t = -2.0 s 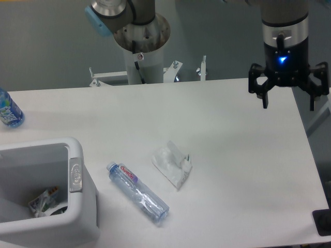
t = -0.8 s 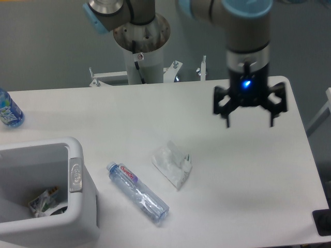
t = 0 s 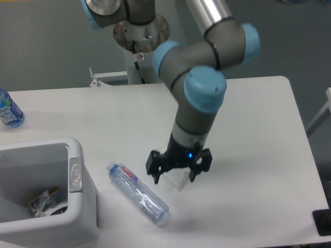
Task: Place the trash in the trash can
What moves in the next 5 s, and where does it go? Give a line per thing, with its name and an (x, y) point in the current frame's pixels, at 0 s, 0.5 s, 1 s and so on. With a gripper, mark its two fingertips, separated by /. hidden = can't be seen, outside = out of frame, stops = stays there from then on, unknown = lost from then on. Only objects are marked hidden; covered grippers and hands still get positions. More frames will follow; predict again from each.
clear plastic bottle with red label: (139, 193) (139, 193) (139, 193) (139, 193) (139, 193) (150, 191) (161, 190) (176, 192) (163, 192) (69, 190) (24, 201)
gripper: (187, 178)/(154, 179) (180, 193)/(150, 197) (175, 200)/(146, 207) (171, 204)/(142, 212) (168, 205)/(144, 213) (163, 207)/(149, 211) (176, 211)/(159, 216) (215, 211)/(193, 218) (192, 201)/(163, 206) (99, 193)/(64, 192) (22, 193)/outside

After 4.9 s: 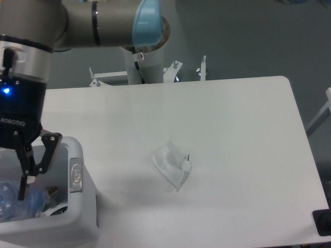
clear plastic bottle with red label: (21, 202) (49, 198) stops
gripper: (16, 194)/outside (60, 192)/(5, 186) (173, 174)/(131, 178) (199, 166)/(165, 161) (199, 163)/(170, 156) (198, 164)/(169, 157) (196, 165)/(168, 158) (202, 163)/(173, 156) (205, 162)/(176, 156) (203, 162)/(175, 155) (201, 161)/(173, 155)

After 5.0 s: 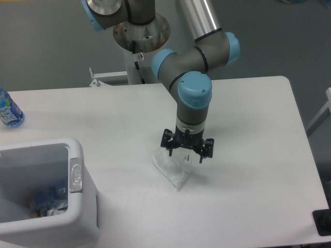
crumpled white plastic wrapper: (173, 165) (173, 165) (173, 165) (173, 165) (173, 165) (174, 166) (175, 172) (178, 186) (132, 187) (72, 184) (11, 181)
gripper: (201, 161)/(173, 155) (199, 157)/(172, 152) (195, 157)/(168, 151) (190, 157)/(163, 151) (187, 155)/(160, 150) (181, 153)/(172, 152) (182, 157)/(182, 157) (188, 168)/(188, 168) (182, 179)/(182, 179) (86, 168)/(86, 168) (17, 161)/(17, 161)

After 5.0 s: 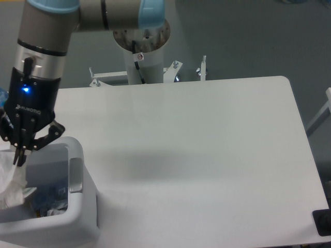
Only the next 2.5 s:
crumpled white plastic wrapper: (11, 181) (26, 190) (28, 198) (24, 202) stops
gripper: (17, 161)/(17, 161) (31, 161)/(6, 153) (57, 162)/(12, 151) (142, 164)/(99, 163) (225, 144)/(187, 140) (250, 102)/(215, 93)

